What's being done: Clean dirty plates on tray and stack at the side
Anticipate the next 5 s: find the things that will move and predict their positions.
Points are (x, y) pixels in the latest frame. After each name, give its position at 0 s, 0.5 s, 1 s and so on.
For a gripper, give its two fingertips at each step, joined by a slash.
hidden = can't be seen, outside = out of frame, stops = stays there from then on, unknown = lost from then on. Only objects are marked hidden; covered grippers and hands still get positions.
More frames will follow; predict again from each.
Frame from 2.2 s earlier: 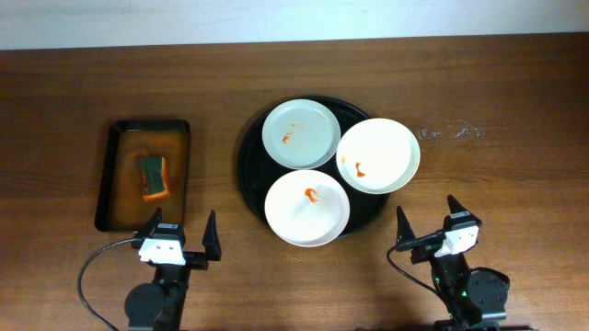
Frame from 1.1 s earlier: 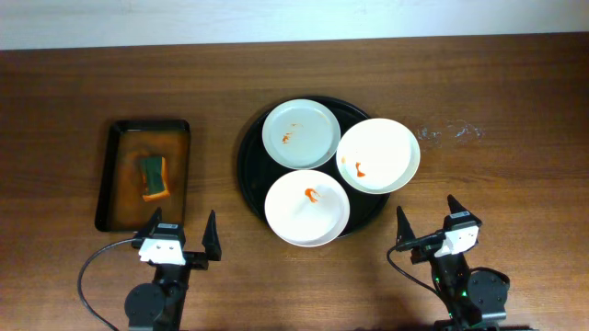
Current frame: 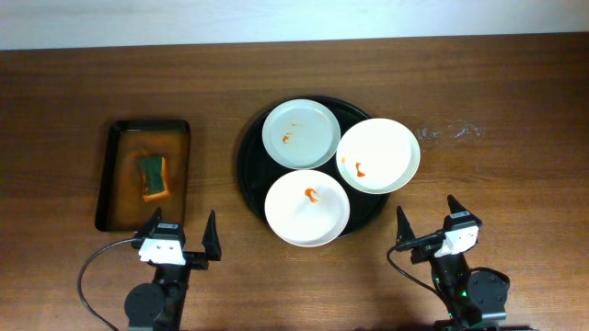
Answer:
robot's left gripper: (163, 210)/(212, 213) (163, 210)/(212, 213) (162, 210)/(210, 212) (163, 217)/(210, 217) (149, 211)/(200, 207) (132, 174)/(182, 165) (127, 171)/(166, 156) (147, 182)/(168, 174) (145, 178)/(164, 171) (146, 179)/(164, 172) (152, 181)/(158, 179)
robot's right gripper: (400, 208)/(447, 198) (400, 208)/(447, 198) (402, 206)/(450, 196) (405, 203)/(449, 198) (396, 191)/(438, 194) (381, 191)/(420, 194) stops

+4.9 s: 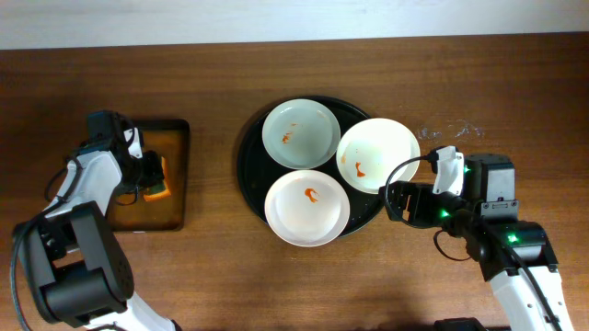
orange and green sponge: (156, 178) (158, 178) (170, 153) (267, 165) (302, 181) (327, 194) (322, 197) (315, 195) (300, 183) (279, 162) (259, 148)
robot's left gripper: (150, 181)/(158, 179) (159, 179)/(159, 179) (167, 153)/(167, 153) (263, 166)/(263, 166) (305, 182)/(305, 182) (325, 193)/(325, 193) (322, 196)/(322, 196) (313, 194)/(313, 194) (289, 188)/(289, 188) (273, 151)/(273, 151) (249, 144)/(249, 144)
robot's right gripper: (381, 192)/(420, 195) (381, 192)/(420, 195) (382, 190)/(419, 193) (365, 205)/(380, 208) (343, 215)/(355, 218) (347, 217)/(353, 219) (347, 216)/(350, 217) (347, 218)/(347, 218) (349, 218)/(349, 218) (342, 215)/(360, 220) (347, 216)/(353, 218)

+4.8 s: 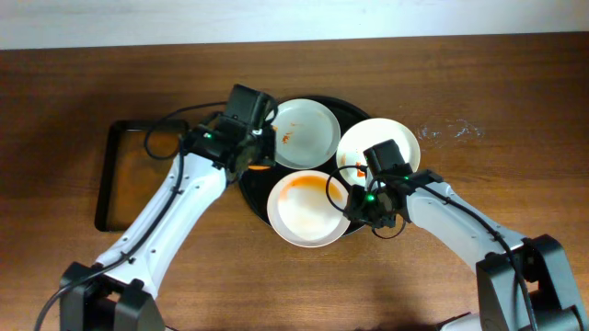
orange and green sponge: (263, 150) (253, 146) (240, 143) (233, 141) (233, 141) (233, 141) (233, 141) (233, 141) (234, 142) (239, 143) (283, 157)
pale pink plate: (309, 209) (309, 208) (334, 192) (362, 182) (362, 147) (361, 143) (467, 140) (477, 149) (467, 160) stops
cream plate: (377, 155) (377, 155) (377, 155) (377, 155) (377, 155) (377, 155) (377, 155) (377, 155) (377, 155) (370, 162) (352, 178)
robot's left gripper: (258, 146)/(258, 146) (249, 145)/(249, 145) (236, 142)/(236, 142) (229, 141)/(229, 141) (229, 141)/(229, 141) (229, 141)/(229, 141) (229, 141)/(229, 141) (231, 141)/(231, 141) (231, 142)/(231, 142) (231, 142)/(231, 142) (282, 152)/(282, 152)
robot's right gripper: (345, 214)/(355, 217) (348, 215)/(348, 215) (377, 183)/(377, 183) (389, 163)/(390, 163) (387, 141)/(387, 141) (393, 139)/(393, 139) (530, 148)/(530, 148) (494, 150)/(513, 163) (421, 146)/(441, 154) (415, 166)/(415, 166) (389, 194)/(389, 194)

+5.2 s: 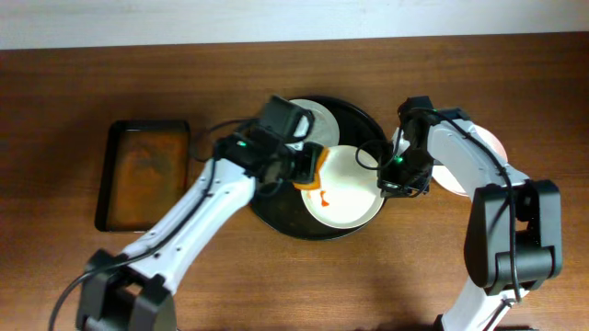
orange and green sponge: (311, 166) (337, 195) (338, 198) (318, 187) (318, 187) (316, 185) (301, 174) (288, 161) (274, 155) (267, 155) (269, 156)
cream plate: (343, 187) (343, 187) (338, 183) (314, 169) (314, 169) (313, 169) (313, 167) (313, 164) (322, 163) (342, 154) (365, 139)
pale blue plate: (300, 134) (300, 134) (300, 134) (300, 134) (300, 134) (300, 132) (304, 129) (310, 127) stops
robot's left gripper: (309, 167)/(309, 167) (339, 197)/(339, 197) (336, 197)/(336, 197) (310, 185)/(310, 185) (310, 185)/(310, 185) (308, 185)/(308, 185) (289, 177)/(289, 177) (279, 163)/(279, 163) (252, 146)/(252, 146) (239, 156)/(239, 156) (262, 156)/(262, 156)
robot's right gripper: (383, 196)/(383, 196) (383, 197)/(383, 197) (384, 198)/(384, 198) (368, 181)/(380, 185) (350, 150)/(363, 153) (348, 168)/(348, 168) (350, 176)/(350, 176) (349, 178)/(350, 178) (357, 180)/(357, 180) (401, 151)/(401, 151) (415, 134)/(416, 134)

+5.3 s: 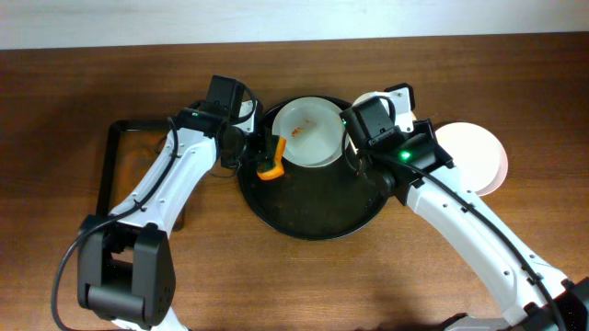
orange and green sponge: (271, 157) (270, 157) (270, 156) (267, 156) (262, 156) (260, 155) (295, 155) (301, 156) (289, 157) (271, 145) (252, 140)
cream plate: (379, 130) (427, 134) (476, 138) (467, 159) stops
pale blue plate: (311, 131) (311, 131) (311, 131) (311, 131) (311, 131) (309, 147) (311, 158) (312, 163) (312, 163) (311, 164) (334, 154)
robot's left gripper: (269, 157)/(269, 157) (270, 157)/(270, 157) (268, 156)/(268, 156) (263, 155)/(263, 155) (259, 155)/(259, 155) (259, 155)/(259, 155) (297, 151)/(297, 151) (319, 157)/(319, 157) (290, 163)/(290, 163) (263, 138)/(263, 138) (250, 140)/(250, 140)
robot's right gripper: (421, 131)/(421, 131) (442, 130)/(442, 130) (523, 156)/(524, 156) (461, 131)/(479, 145) (354, 119)/(372, 121) (346, 152)/(346, 152) (349, 169)/(350, 169) (349, 169)/(350, 169) (349, 170)/(350, 170) (349, 170)/(350, 170) (365, 167)/(366, 167)

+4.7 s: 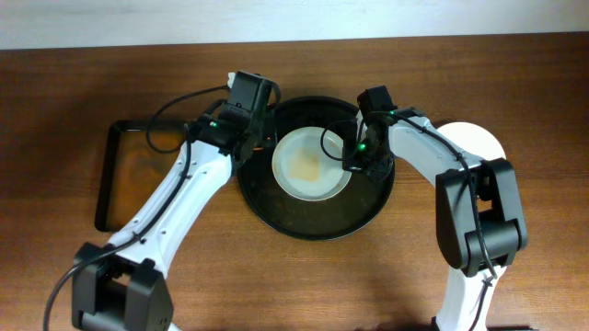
orange and green sponge: (261, 136) (246, 142) (237, 142) (234, 141) (225, 144) (193, 148) (162, 153) (170, 158) stops
pale blue plate: (311, 164) (349, 148) (367, 136) (373, 130) (396, 129) (430, 136) (435, 145) (417, 142) (421, 143) (443, 151) (466, 159)
robot's left gripper: (255, 128)/(255, 128) (246, 141)/(246, 141) (228, 138)/(228, 138) (229, 139)/(229, 139) (229, 141)/(229, 141) (168, 144)/(168, 144) (159, 156)/(159, 156) (169, 158)/(169, 158) stops
robot's right gripper: (350, 171)/(350, 171) (391, 139)/(391, 139) (394, 125)/(395, 125) (401, 121)/(401, 121) (405, 120)/(406, 120) (508, 141)/(508, 141) (479, 150)/(494, 159) (459, 140)/(478, 152) (449, 156)/(455, 161) (466, 171)/(466, 171) (498, 170)/(507, 177)

